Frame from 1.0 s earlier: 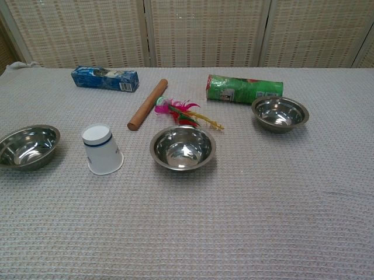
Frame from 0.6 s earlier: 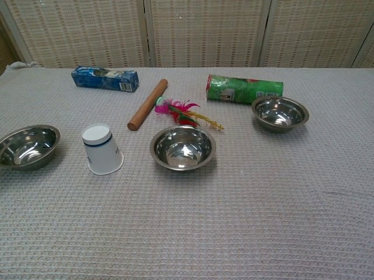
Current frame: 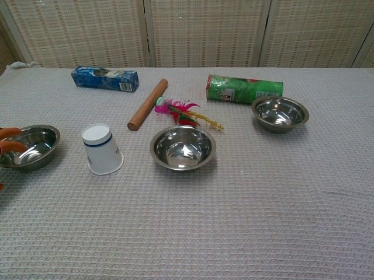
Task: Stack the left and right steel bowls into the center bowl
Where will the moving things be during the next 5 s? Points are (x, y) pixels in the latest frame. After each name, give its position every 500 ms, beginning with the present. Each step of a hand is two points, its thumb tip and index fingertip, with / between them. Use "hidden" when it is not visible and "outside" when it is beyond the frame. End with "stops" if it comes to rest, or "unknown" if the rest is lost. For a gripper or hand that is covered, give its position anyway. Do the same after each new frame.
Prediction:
steel bowl: (28, 148) (25, 139) (36, 105) (117, 104) (173, 131) (183, 148) stops
steel bowl: (280, 114) (280, 114) (280, 114) (280, 114) (280, 114) (280, 114) (280, 114) (279, 116) (273, 104) (211, 108) (182, 143)
left robot hand: (2, 186)/(25, 149) (7, 167)/(12, 153) (27, 133)/(27, 124) (105, 129)/(107, 121) (153, 146)/(164, 133) (146, 155)/(168, 134) (62, 141)/(87, 112) (7, 126)/(25, 95) (0, 121)/(9, 89) outside outside
right robot hand: outside outside outside outside outside outside (317, 149)/(288, 101) (296, 143)/(282, 116) (273, 128)/(274, 120) (217, 136)/(216, 127) (211, 159)/(174, 113)

